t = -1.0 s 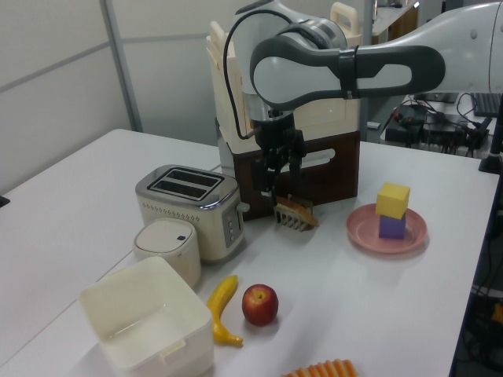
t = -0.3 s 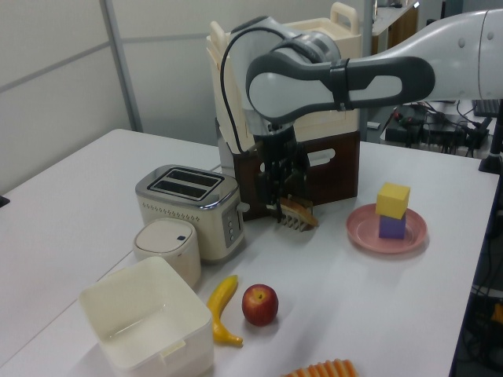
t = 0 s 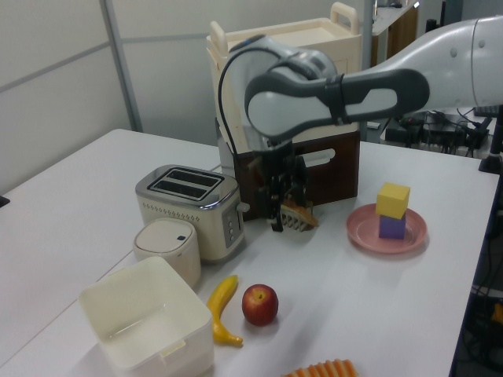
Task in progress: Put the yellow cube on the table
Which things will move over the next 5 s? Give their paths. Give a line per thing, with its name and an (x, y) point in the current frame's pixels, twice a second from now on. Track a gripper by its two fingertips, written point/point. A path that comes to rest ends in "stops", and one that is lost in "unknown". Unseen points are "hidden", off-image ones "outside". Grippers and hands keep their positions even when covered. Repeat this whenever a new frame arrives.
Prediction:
yellow cube: (393, 200) (393, 200) (393, 200) (393, 200) (393, 200) (393, 200) (393, 200) (393, 200) (384, 203) (357, 209) (321, 267)
gripper: (301, 207)/(279, 231) (285, 250)/(267, 277) (282, 261)/(264, 289) (287, 246)/(269, 275) (327, 197)/(311, 221) (372, 177)/(359, 198) (393, 178)/(384, 198) (404, 177)/(396, 197) (403, 189)/(396, 207) (367, 199)/(363, 212) (324, 263)/(320, 282)

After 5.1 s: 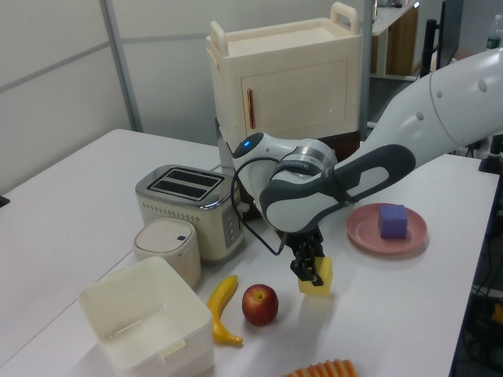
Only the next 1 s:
gripper: (323, 264)/(319, 284) (314, 241)/(303, 270) (303, 179)/(279, 200)

